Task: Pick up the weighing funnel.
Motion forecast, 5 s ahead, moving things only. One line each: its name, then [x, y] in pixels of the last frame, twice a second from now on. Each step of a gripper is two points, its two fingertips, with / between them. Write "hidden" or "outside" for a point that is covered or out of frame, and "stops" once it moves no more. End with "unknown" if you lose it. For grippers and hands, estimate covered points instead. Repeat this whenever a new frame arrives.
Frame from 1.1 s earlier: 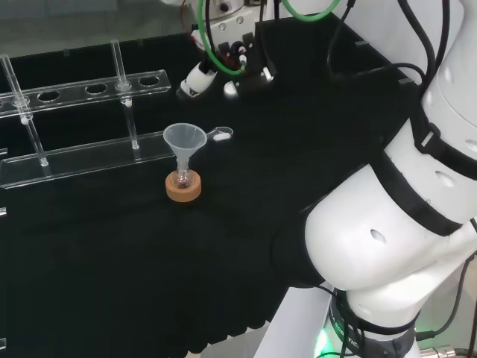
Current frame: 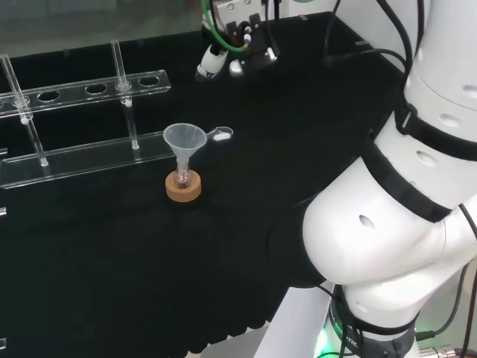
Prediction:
robot gripper: [203, 80]/[198, 74] [218, 99]/[213, 93] [222, 126]/[218, 119] [222, 143]/[217, 135] [221, 144]/[217, 136] [221, 143]/[217, 135] [219, 141]/[215, 134] [221, 143]/[216, 135] [223, 145]/[218, 136] stops

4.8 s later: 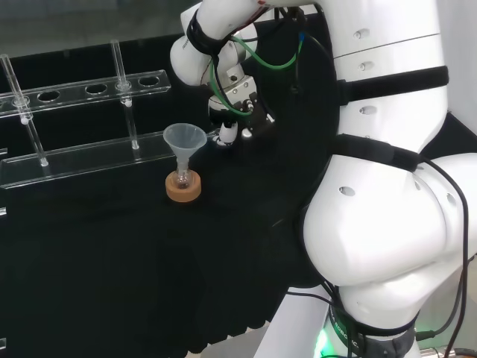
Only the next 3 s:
clear glass weighing funnel: [213, 136] [213, 136] [212, 135] [213, 131] [220, 118] [227, 103] [237, 85]
robot gripper: [224, 146]/[219, 137] [223, 146]/[218, 137] [222, 145]/[218, 135] [224, 140]/[221, 130] [231, 129]/[227, 119] [239, 114]/[234, 104] [250, 96]/[244, 87]

